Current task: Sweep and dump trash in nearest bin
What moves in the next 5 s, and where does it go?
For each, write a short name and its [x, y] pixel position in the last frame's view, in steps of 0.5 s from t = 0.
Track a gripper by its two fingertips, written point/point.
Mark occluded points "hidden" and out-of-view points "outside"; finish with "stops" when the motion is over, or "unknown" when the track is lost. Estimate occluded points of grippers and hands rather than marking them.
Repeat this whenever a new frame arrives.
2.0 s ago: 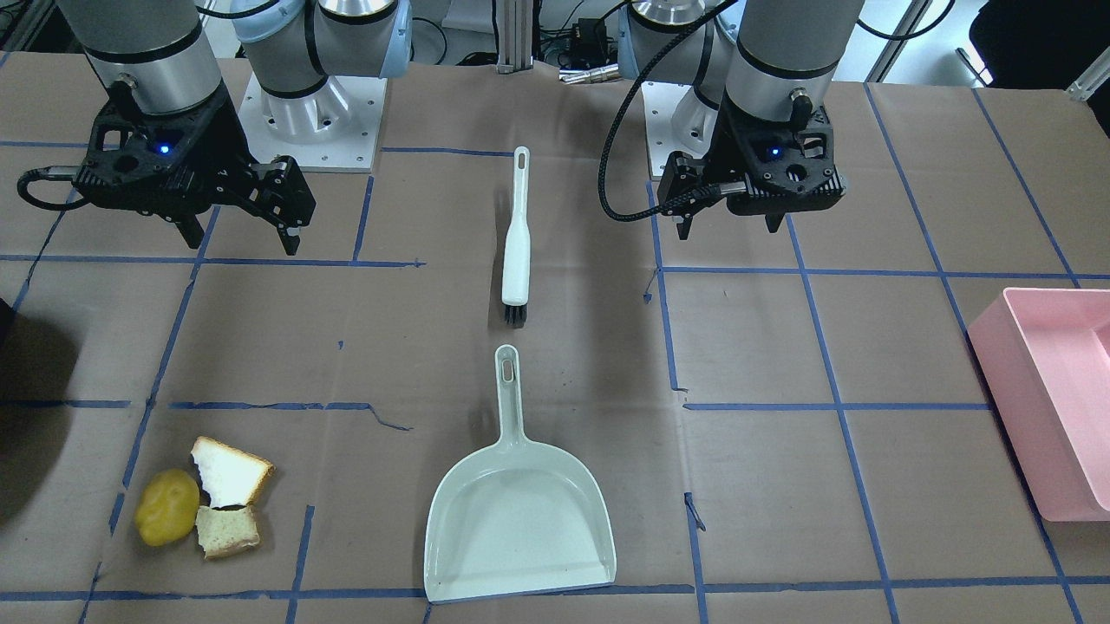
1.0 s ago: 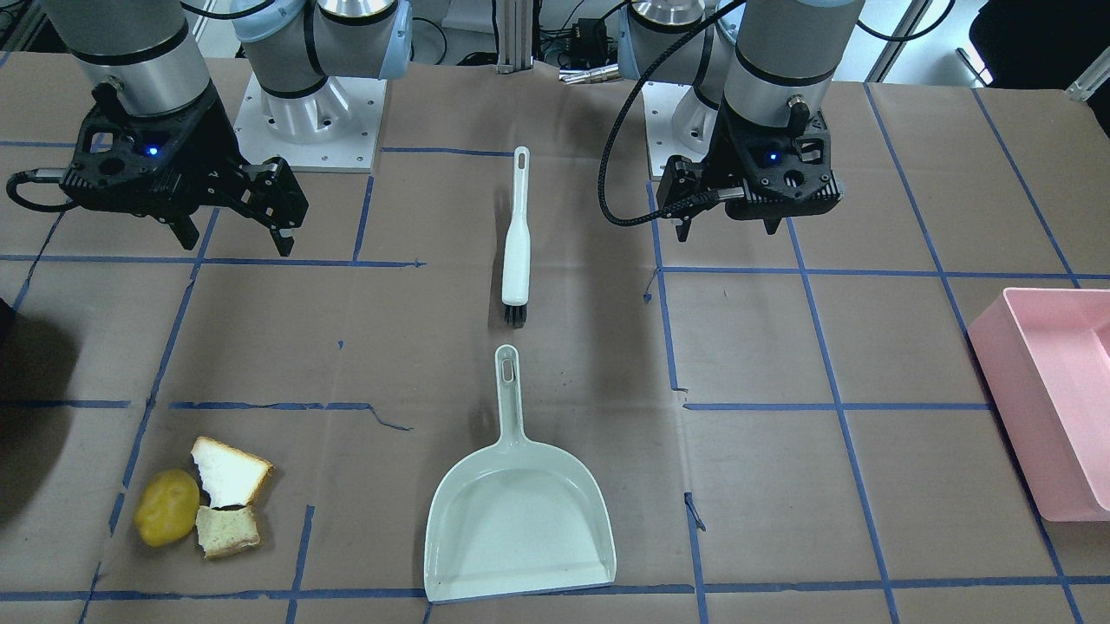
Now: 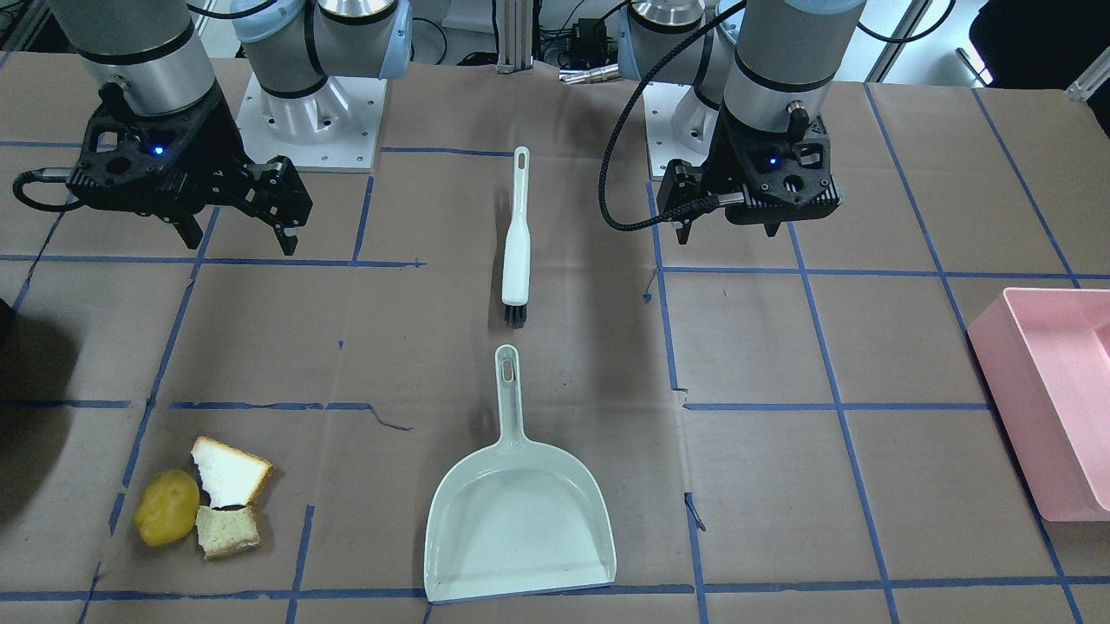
robot's left gripper: [766, 230]/[687, 238] [763, 230]/[684, 238] [710, 228]/[633, 230] [601, 208]/[532, 201] [563, 201]/[499, 193] [566, 175]/[505, 170] [570, 176]/[512, 173] [552, 189]/[496, 183] [546, 193]/[493, 187] stops

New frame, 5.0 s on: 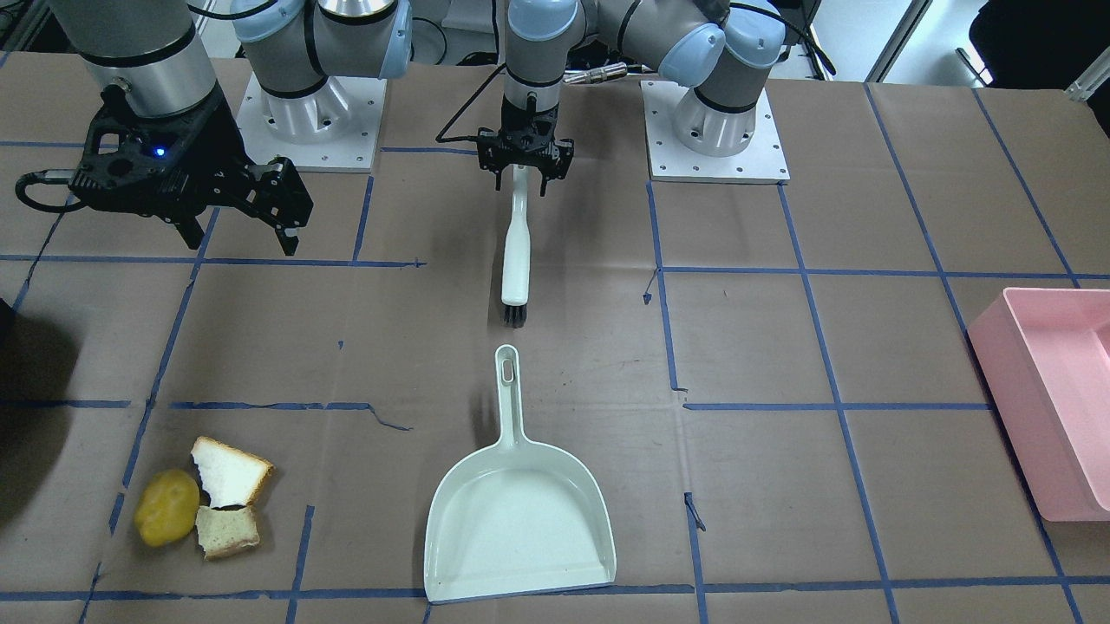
white hand brush: [517, 243] [517, 243] [517, 243] [508, 243] [532, 253] [578, 270] [623, 287] [671, 288] [702, 291] [702, 303] [699, 311]
robot's left gripper: [541, 195]/[501, 190] [541, 194]/[503, 190] [528, 189]/[504, 186] [523, 184]/[508, 182] [523, 179]/[507, 178] [559, 189]/[541, 189] [614, 203]/[596, 203] [664, 209]/[645, 210] [693, 200]/[674, 202] [691, 218]/[673, 219] [694, 225]/[675, 225]
robot's right gripper: [290, 250]/[203, 244] [290, 250]/[203, 244] [290, 250]/[202, 244] [290, 250]/[202, 244] [290, 250]/[202, 244] [292, 250]/[205, 244] [298, 254]/[210, 249] [331, 270]/[245, 269] [377, 282]/[293, 284] [445, 305]/[364, 311] [513, 346]/[435, 354]

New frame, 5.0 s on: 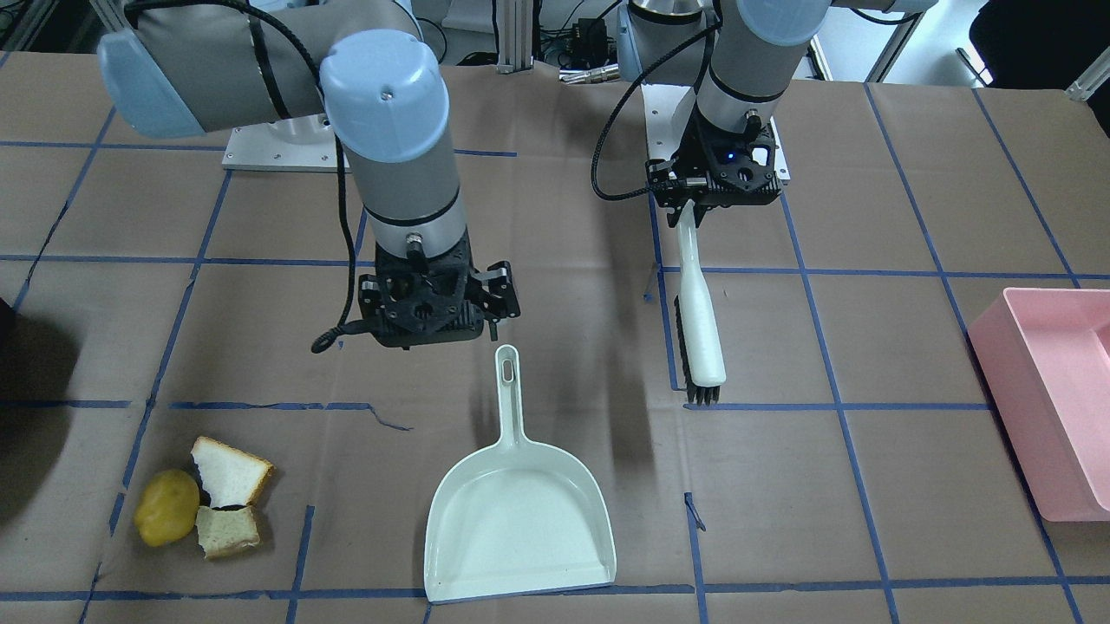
pale green dustpan: [517, 504] [517, 504] [517, 504] [517, 504] [517, 504] [517, 504] [514, 504] [506, 504] [462, 497] [377, 481] [272, 461]
robot's right gripper: [507, 342]/[428, 350] [553, 376]/[480, 385] [552, 385]/[483, 393] [549, 406]/[483, 413] [547, 409]/[481, 414] [543, 409]/[480, 413] [520, 402]/[494, 403] [516, 402]/[493, 403] [487, 384]/[462, 385] [395, 355]/[367, 358] [236, 326]/[206, 338]

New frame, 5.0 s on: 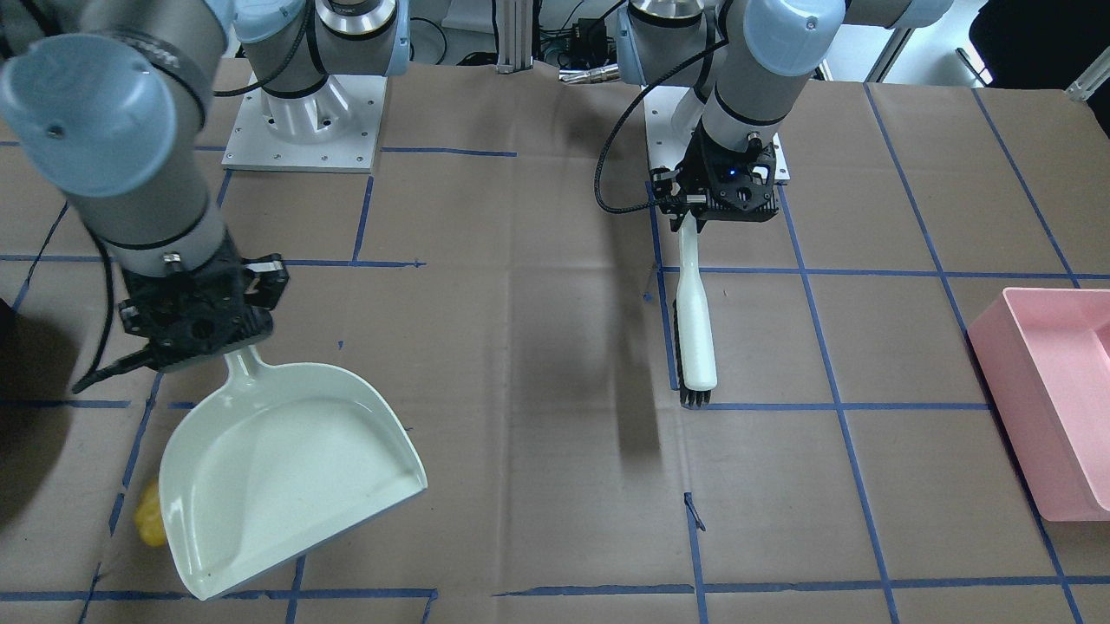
white hand brush: [694, 314] [665, 320] [637, 327] [608, 334] [525, 359] [434, 387] [347, 414] [314, 436] [281, 458] [280, 469] [285, 476]
pale green dustpan: [281, 461] [194, 456] [107, 450] [20, 444] [17, 464] [24, 488] [32, 510] [49, 510] [66, 511] stops
robot's left gripper: [694, 228]/[676, 228] [689, 228]/[671, 228] [680, 229]/[661, 228] [619, 250]/[600, 247] [545, 270]/[526, 267] [467, 290]/[448, 287] [386, 312]/[366, 309] [325, 324]/[305, 323] [305, 354]/[285, 354] [305, 382]/[285, 382] [310, 381]/[290, 382]
robot's right gripper: [257, 329]/[227, 339] [47, 309]/[15, 327] outside outside outside outside outside outside outside outside outside

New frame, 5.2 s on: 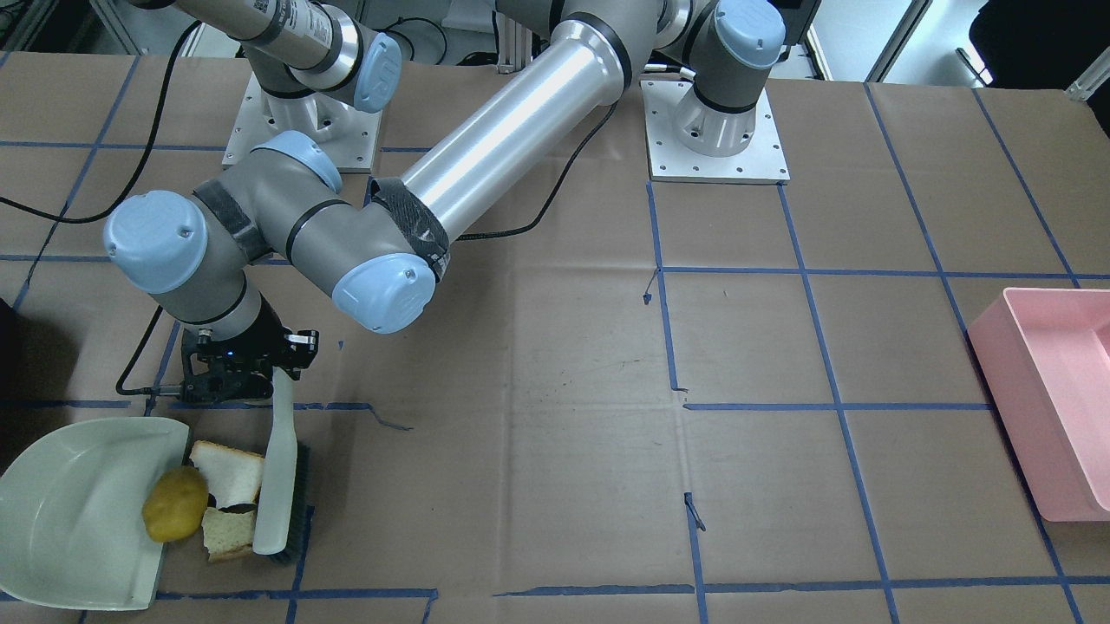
white hand brush: [277, 471] [227, 461] [176, 450] [139, 440] [163, 430] [224, 420] [289, 397] [361, 351] [434, 306] [475, 275] [505, 251]
pale green dustpan: [75, 510] [75, 510] [75, 510] [76, 510] [80, 510] [86, 510] [92, 508] [96, 504] [100, 500] [89, 449] [74, 388]
yellow potato: [175, 503] [122, 493] [69, 484] [46, 494] [46, 501] [53, 502] [58, 502] [61, 498] [64, 495] [49, 440] [31, 378]
large triangular bread slice: [229, 473] [183, 466] [137, 459] [108, 458] [105, 459] [116, 461] [124, 461] [127, 456] [130, 452] [121, 399] [107, 337]
small bread piece: [231, 534] [177, 530] [123, 526] [91, 532] [85, 536] [91, 536] [97, 534] [100, 530] [103, 526] [93, 475] [80, 418]
robot's left gripper: [299, 379]/[280, 380] [268, 373]/[248, 373] [217, 362]/[196, 361] [176, 343]/[154, 339] [185, 344]/[163, 341] [228, 333]/[207, 331] [314, 297]/[293, 298] [402, 246]/[383, 248] [463, 203]/[445, 204] [513, 180]/[496, 181] [515, 186]/[499, 185]

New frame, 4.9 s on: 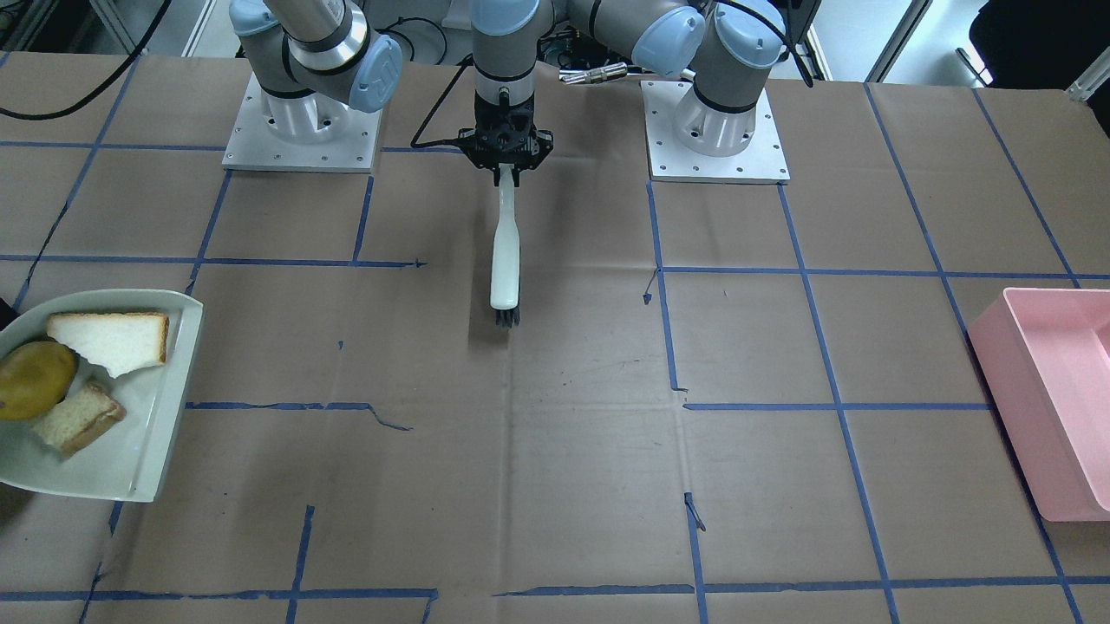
white hand brush: [505, 251] [505, 246] [506, 242] [507, 237] [510, 235] stops
pale green dustpan: [76, 392] [51, 351] [25, 311] [3, 277] hidden hidden hidden hidden hidden hidden hidden
large triangular bread slice: [111, 340] [72, 311] [34, 282] [2, 258] hidden hidden hidden hidden hidden hidden hidden
robot's left gripper: [515, 185]/[499, 185] [518, 187]/[502, 186] [516, 177]/[501, 177] [512, 173]/[496, 172] [517, 169]/[501, 168] [520, 169]/[505, 168] [522, 169]/[507, 168] [524, 170]/[508, 170] [536, 172]/[498, 170] [532, 182]/[483, 174] [568, 205]/[511, 192]

